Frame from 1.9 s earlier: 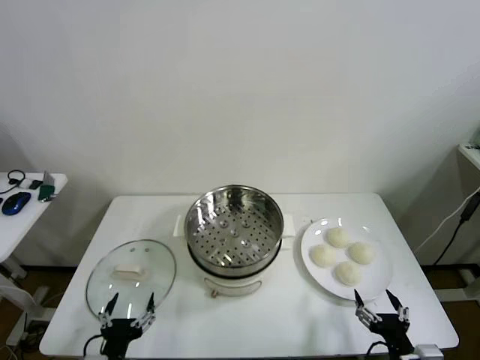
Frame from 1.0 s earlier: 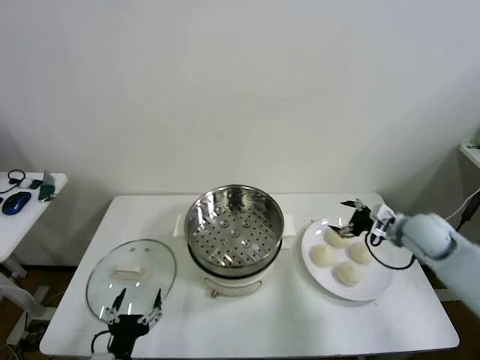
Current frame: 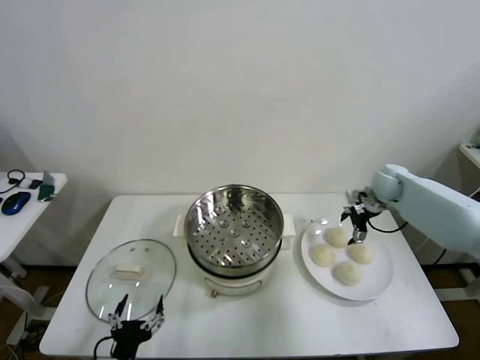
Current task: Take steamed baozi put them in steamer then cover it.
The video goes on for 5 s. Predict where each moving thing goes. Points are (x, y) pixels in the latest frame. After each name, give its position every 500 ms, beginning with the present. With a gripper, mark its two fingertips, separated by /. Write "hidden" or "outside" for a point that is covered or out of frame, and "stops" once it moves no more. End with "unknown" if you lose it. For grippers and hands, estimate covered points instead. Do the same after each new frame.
white baozi: (337, 237) (337, 237) (334, 231) (310, 189) (259, 183) (240, 203) (235, 212) stops
robot's left gripper: (128, 294)/(161, 294) (127, 295)/(161, 295) (127, 295)/(161, 295) (128, 292)/(162, 293) (126, 288)/(160, 289) (126, 287)/(160, 287) (126, 286)/(160, 287) (128, 288)/(162, 289) (126, 284)/(160, 285) (121, 286)/(156, 286) (123, 288)/(158, 288)
robot's right gripper: (341, 222)/(347, 245) (338, 225)/(343, 246) (332, 217)/(338, 236) (292, 164)/(305, 184) (237, 180)/(260, 193) (229, 202)/(251, 210) (224, 207)/(248, 216) (245, 176)/(268, 194) (311, 198)/(323, 223) (320, 229)/(327, 255) (322, 241)/(327, 266)

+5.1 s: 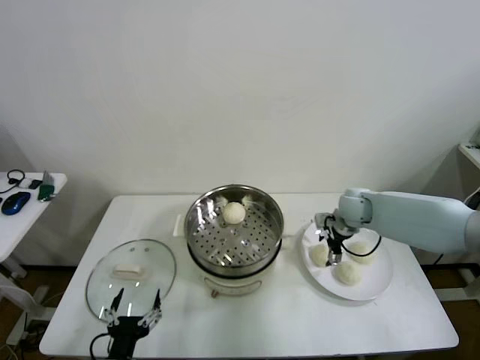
white baozi: (323, 256) (320, 254) (313, 206) (252, 191) (220, 216) (213, 231) stops
robot's left gripper: (123, 287)/(158, 288) (123, 287)/(158, 288) (123, 284)/(158, 285) (122, 280)/(157, 281) stops
robot's right gripper: (322, 242)/(327, 266) (321, 240)/(325, 260) (307, 185)/(312, 205) (236, 182)/(242, 204) (216, 213)/(223, 235) (211, 220)/(218, 242) (233, 195)/(245, 222) (327, 208)/(340, 236) (349, 250)/(360, 279) (348, 256)/(356, 284) (345, 258)/(350, 282)

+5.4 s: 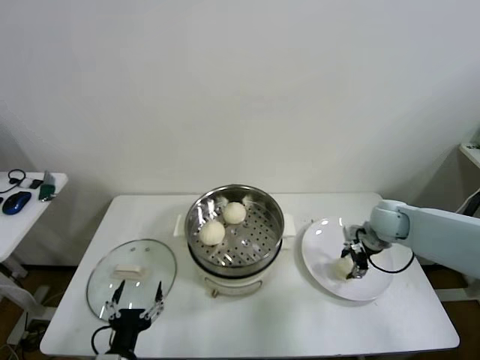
white baozi: (344, 268) (308, 219) (270, 209) (243, 242) (236, 249) stops
white baozi: hidden hidden (361, 253) (361, 253) (361, 253) (361, 253) (361, 253) (361, 253) (361, 253) (355, 240) (348, 223)
robot's right gripper: (343, 255)/(348, 276) (314, 192)/(326, 213) (244, 212)/(268, 226) (234, 248)/(258, 255) (226, 250)/(250, 255) (234, 237)/(264, 247) (313, 193)/(335, 216) (361, 217)/(375, 243) (366, 233)/(376, 258) (361, 238)/(368, 261) (358, 238)/(364, 256)

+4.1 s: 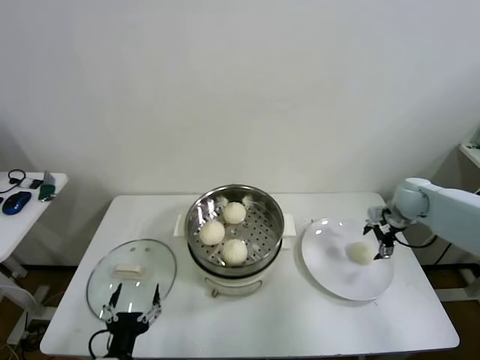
white baozi: (361, 253) (354, 236) (346, 220) (326, 201) (269, 186) (254, 218) (254, 229) stops
robot's left gripper: (121, 283)/(157, 283) (120, 284)/(156, 284) (121, 283)/(157, 283) (121, 279)/(157, 279) (119, 275)/(155, 275) (117, 274)/(153, 274) (116, 273)/(152, 273) (114, 272)/(151, 272) (110, 266)/(147, 267) (107, 259)/(146, 259) (97, 252)/(137, 255)
robot's right gripper: (365, 235)/(374, 260) (360, 239)/(367, 261) (356, 234)/(362, 252) (321, 177)/(329, 196) (261, 182)/(270, 202) (256, 212)/(264, 231) (252, 215)/(263, 239) (258, 185)/(266, 212) (276, 127)/(262, 152) (335, 144)/(311, 160) (357, 221)/(330, 229)

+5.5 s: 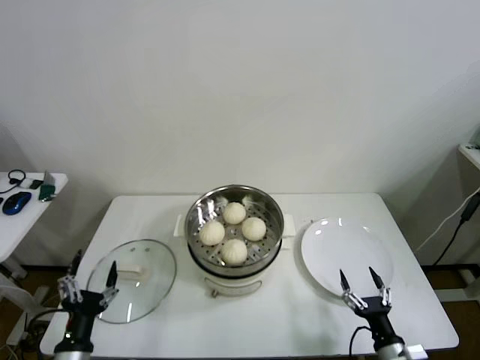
glass lid with white handle: (131, 281) (131, 281) (131, 281) (131, 281) (131, 281) (133, 280) (127, 273) (121, 246) (154, 220) (200, 221) (214, 223)
robot's left gripper: (81, 250)/(116, 261) (104, 267)/(120, 282) (110, 265)/(122, 281) (118, 256)/(128, 272) (120, 254)/(126, 266) (123, 261)/(125, 264) (124, 258)/(125, 259) (99, 225)/(100, 226) (134, 195)/(136, 197) (202, 193)/(203, 195) (230, 195)/(231, 197)
robot's right gripper: (371, 267)/(341, 269) (377, 284)/(346, 284) (378, 291)/(347, 289) (379, 296)/(348, 294) (376, 297)/(345, 295) (375, 297)/(344, 296) (376, 298)/(344, 296) (376, 295)/(344, 294) (376, 288)/(344, 288) (377, 286)/(346, 286) (379, 289)/(347, 290)

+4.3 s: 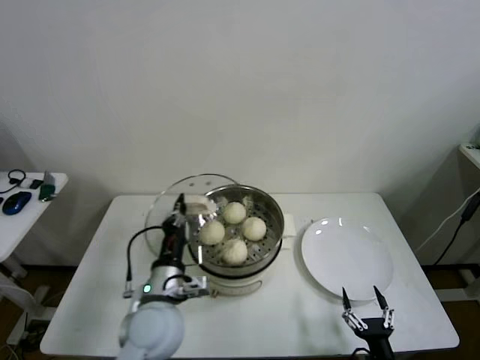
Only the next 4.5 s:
glass lid with white handle: (195, 220) (208, 222) (222, 224) (235, 226) stops
robot's left gripper: (180, 195)/(182, 197) (222, 195)/(223, 197) (231, 198)/(231, 200) (231, 200)/(231, 202) (228, 202)/(228, 204) (230, 199)/(231, 208) (220, 197)/(232, 218) (161, 199)/(191, 215) (118, 240)/(152, 244) (128, 269)/(159, 270)
robot's right gripper: (375, 285)/(343, 285) (379, 288)/(348, 289) (381, 291)/(349, 291) (381, 292)/(349, 293) (382, 291)/(350, 292) (380, 292)/(348, 292) (386, 289)/(354, 288) (386, 282)/(354, 281) (379, 280)/(348, 280) (374, 280)/(343, 280)

